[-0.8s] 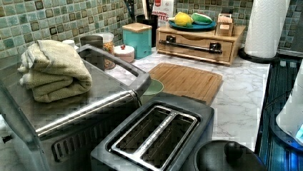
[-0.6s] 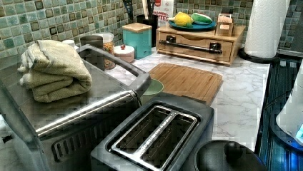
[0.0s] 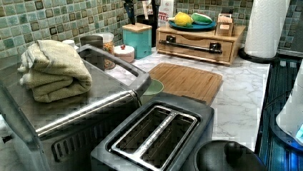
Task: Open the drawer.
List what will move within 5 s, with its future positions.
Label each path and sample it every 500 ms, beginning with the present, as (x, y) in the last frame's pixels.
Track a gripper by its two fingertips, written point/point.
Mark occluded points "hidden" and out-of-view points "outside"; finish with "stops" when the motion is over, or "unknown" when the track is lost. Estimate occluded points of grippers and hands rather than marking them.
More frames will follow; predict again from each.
wooden drawer with black handle: (198, 42) (198, 42) (198, 42) (198, 42) (198, 42) (198, 42) (198, 42) (198, 42) (198, 42) (195, 45) (189, 51)
robot gripper: (134, 25)/(155, 20) (147, 28)/(163, 22) (159, 29)/(172, 23) (167, 33)/(179, 26) (170, 41)/(181, 34) (173, 49)/(183, 41) (177, 50)/(186, 43) (174, 56)/(184, 48) (174, 59)/(184, 51) (169, 62)/(181, 55) (160, 68)/(173, 62)

